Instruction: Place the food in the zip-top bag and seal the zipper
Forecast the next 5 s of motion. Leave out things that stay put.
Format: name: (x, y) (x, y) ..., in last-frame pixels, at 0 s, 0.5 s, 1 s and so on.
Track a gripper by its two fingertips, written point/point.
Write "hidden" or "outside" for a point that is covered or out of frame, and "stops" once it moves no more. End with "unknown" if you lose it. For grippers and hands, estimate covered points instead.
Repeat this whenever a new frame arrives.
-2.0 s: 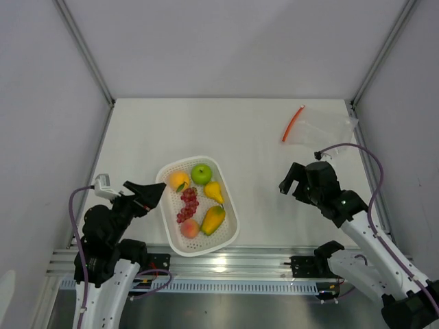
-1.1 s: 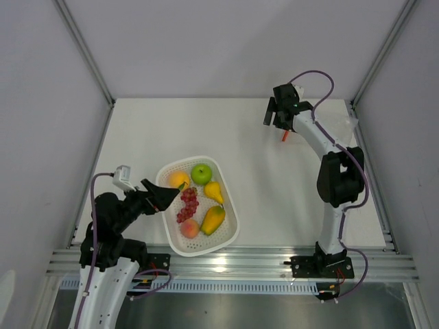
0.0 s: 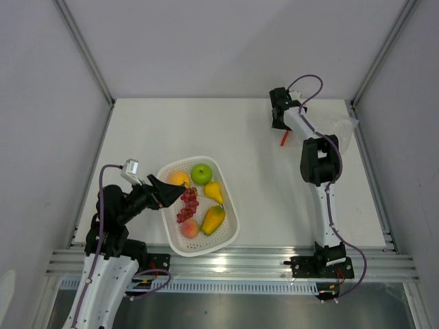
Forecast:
clear zip-top bag with orange zipper: (320, 131) (322, 133) (323, 136) (324, 137) (324, 137) (324, 137) (326, 137) (328, 138) (310, 147) (284, 169) (272, 178)
robot's left gripper: (171, 189)/(184, 187) (172, 190)/(185, 187) (177, 192)/(187, 189) (183, 195)/(193, 194) (185, 195)/(194, 194) (187, 194)/(196, 193) (187, 194)/(196, 193) (187, 194)/(196, 194) (186, 198)/(195, 197) (185, 201)/(196, 198) (192, 205)/(205, 202)
robot's right gripper: (284, 128)/(302, 131) (293, 135)/(294, 136) (292, 144)/(292, 144) (283, 139)/(291, 142) (287, 133)/(295, 134) (291, 137)/(298, 137) (297, 139)/(302, 139) (302, 141)/(302, 141) (289, 149)/(289, 149) (264, 171)/(264, 171) (254, 180)/(254, 180)

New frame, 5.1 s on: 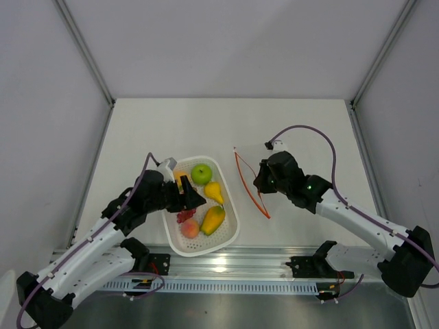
clear zip-top bag with orange zipper: (271, 179) (278, 179) (282, 180) (283, 180) (283, 182) (282, 183) (280, 184) (267, 191) (260, 195) stops
yellow pear: (213, 192) (213, 192) (213, 192) (213, 192) (213, 193) (209, 192) (207, 187) (231, 191) (241, 196) (241, 198) (261, 204)
robot's left gripper: (190, 203)/(205, 200) (192, 184)/(210, 179) (202, 184)/(218, 178) (205, 192)/(221, 185) (203, 196)/(219, 188) (204, 195)/(215, 189) (197, 185)/(208, 181) (228, 190)/(236, 194) (236, 193)/(244, 196) (228, 195)/(240, 196) (222, 189)/(239, 194)
robot's right gripper: (255, 181)/(255, 181) (260, 181)/(260, 181) (267, 181)/(267, 181) (267, 181)/(267, 181) (267, 183)/(267, 183) (267, 184)/(267, 184) (264, 186)/(264, 186) (250, 192)/(250, 192) stops

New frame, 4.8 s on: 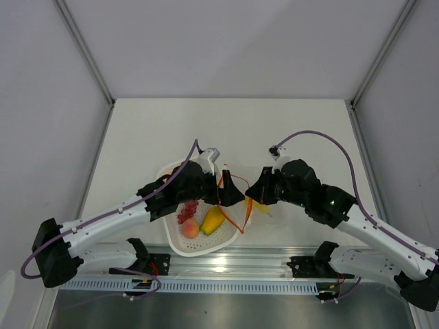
clear zip-top bag with orange zipper: (258, 197) (262, 195) (264, 195) (265, 196) (267, 197) (268, 197) (268, 197) (267, 197) (265, 198) (262, 200) (263, 200)
yellow pear: (257, 204) (270, 204) (276, 202) (278, 201) (280, 200) (281, 199) hidden hidden hidden hidden hidden
yellow-green mango: (213, 220) (213, 220) (213, 220) (213, 221) (213, 221) (213, 221) (213, 217) (219, 204) (230, 199) (241, 203) (242, 207)
robot's left gripper: (225, 193)/(244, 197) (197, 185)/(215, 188) (184, 216)/(203, 213) (195, 217)/(215, 219) (201, 213)/(222, 216) (203, 216)/(223, 218) (206, 213)/(218, 214) (204, 197)/(216, 198) (222, 192)/(233, 194) (234, 199)/(244, 199) (235, 203)/(245, 202)
robot's right gripper: (246, 192)/(246, 192) (251, 191)/(251, 191) (253, 193)/(253, 193) (254, 194)/(254, 194) (256, 193)/(256, 193) (258, 194)/(258, 194) (259, 194)/(259, 194) (258, 194)/(258, 194) (255, 196)/(255, 196) (251, 198)/(251, 198) (254, 196)/(254, 196)

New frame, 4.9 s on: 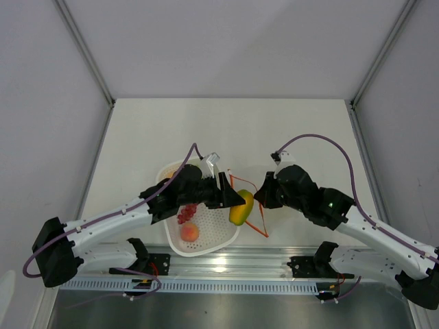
yellow-green mango: (241, 207) (247, 208) (273, 208) (278, 208) (277, 207) (278, 206) (279, 205) (279, 204) stops
robot's left gripper: (235, 202)/(244, 202) (235, 203)/(247, 199) (230, 198)/(244, 193) (204, 194)/(221, 190) (178, 193)/(197, 184) (167, 186)/(184, 172) (167, 187)/(184, 171) (166, 188)/(182, 171) (169, 191)/(182, 175) (171, 189)/(183, 176) (176, 186)/(189, 173)

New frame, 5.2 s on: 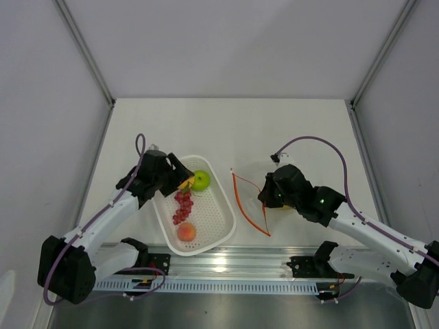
orange with green leaf: (184, 180) (197, 189) (222, 203) (234, 202) (248, 206) (262, 210) (268, 207) (269, 207) (268, 206) stops
robot's left gripper: (179, 186)/(193, 175) (191, 195)/(204, 188) (217, 207)/(230, 205) (231, 205)/(244, 205) (237, 207)/(250, 205) (235, 208)/(251, 205) (228, 204)/(244, 202) (202, 202)/(219, 198) (192, 202)/(209, 194) (177, 201)/(197, 189) (170, 207)/(190, 195)

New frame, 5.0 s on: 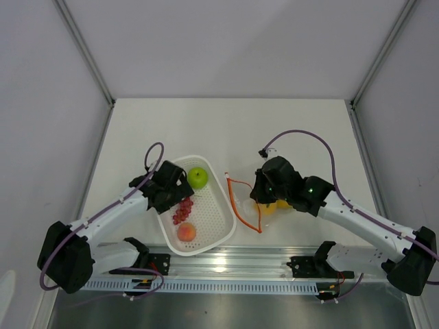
clear zip-top bag with orange zipper: (261, 199) (262, 201) (263, 202) (263, 202) (263, 202) (265, 203) (268, 204) (270, 205) (273, 207) (274, 208) (270, 206)
yellow-green mango: (283, 201) (283, 201) (283, 201) (283, 201) (283, 201) (284, 204) (282, 204) (281, 213) (282, 216) (283, 210) (283, 212)
orange with green leaf: (266, 204) (268, 205) (269, 205) (270, 206) (269, 206) (264, 209) (262, 213) (261, 216) (267, 218) (269, 217) (263, 213)
bunch of red grapes: (182, 206) (184, 206) (186, 206) (190, 189) (207, 188) (229, 185) (239, 189) (250, 195) (253, 200) (250, 206) (243, 197)
white perforated basket: (193, 206) (195, 205) (200, 203) stops
green apple: (197, 178) (200, 177) (207, 176) stops
robot's left gripper: (170, 206)/(190, 194) (174, 208)/(194, 198) (183, 203)/(190, 200) (185, 185)/(191, 183) (205, 186)/(208, 185) (229, 185)/(231, 185) (238, 188)/(239, 188) (252, 195)/(253, 194) (255, 198)/(256, 198) (253, 206)/(254, 206) (245, 195)/(246, 196)
robot's right gripper: (251, 195)/(251, 195) (252, 196)/(252, 196) (254, 197)/(254, 197) (254, 198)/(254, 198) (254, 198)/(254, 198) (252, 199)/(252, 199) (253, 193)/(253, 193) (263, 188)/(263, 188) (272, 185)/(272, 185) (271, 187)/(271, 187) (264, 190)/(264, 190)

